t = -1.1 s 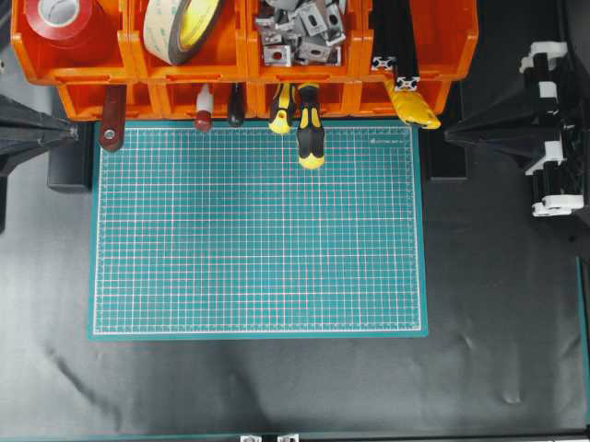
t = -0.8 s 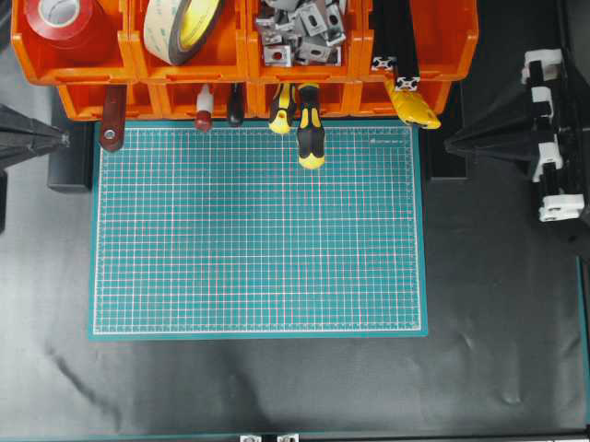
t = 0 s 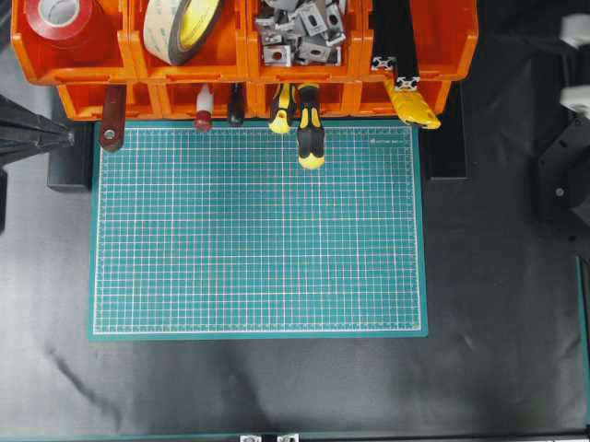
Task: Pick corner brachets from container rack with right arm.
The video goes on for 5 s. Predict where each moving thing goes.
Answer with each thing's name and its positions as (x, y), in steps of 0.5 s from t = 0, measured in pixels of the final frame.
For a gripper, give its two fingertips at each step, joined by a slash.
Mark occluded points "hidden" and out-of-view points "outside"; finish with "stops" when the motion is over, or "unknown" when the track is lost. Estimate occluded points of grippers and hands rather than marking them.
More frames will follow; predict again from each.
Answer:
metal corner bracket: (311, 19) (311, 19) (311, 19) (311, 19) (311, 19) (311, 19) hidden hidden hidden (408, 192) (331, 259)
robot's left gripper: (75, 126)/(75, 134) (76, 128)/(75, 136) (70, 126)/(70, 134) (71, 124)/(70, 132) (71, 120)/(70, 128) (70, 119)/(70, 127) (70, 119)/(69, 127) (57, 111)/(57, 119) (51, 110)/(51, 118) (36, 107)/(35, 115) (26, 103)/(26, 111)
robot's right gripper: (491, 30)/(493, 16) (369, 2)/outside (331, 39)/outside (311, 51)/outside (311, 43)/outside (308, 21)/outside (303, 25)/outside (303, 15)/outside (356, 69)/(360, 7) (402, 230)/(393, 179) (312, 291)/(302, 253)

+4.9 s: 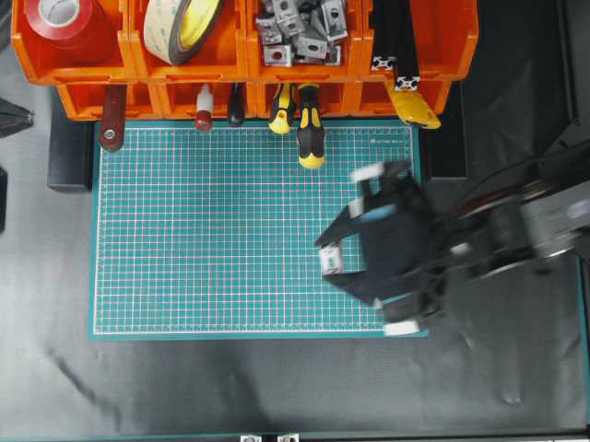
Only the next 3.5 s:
metal corner bracket: (331, 259) hidden hidden hidden (305, 280) stops
robot's left gripper: (27, 103)/(26, 111) (26, 103)/(25, 111) (26, 103)/(25, 111) (29, 106)/(28, 114) (24, 116)/(23, 124) (21, 126)/(19, 134) (17, 127)/(15, 135) (9, 127)/(7, 135)
robot's right gripper: (326, 285)/(316, 245) (283, 307)/(272, 273) (281, 303)/(271, 270) (279, 313)/(262, 254) (303, 325)/(284, 258) (426, 298)/(400, 220) (513, 250)/(489, 174) (560, 206)/(540, 128)

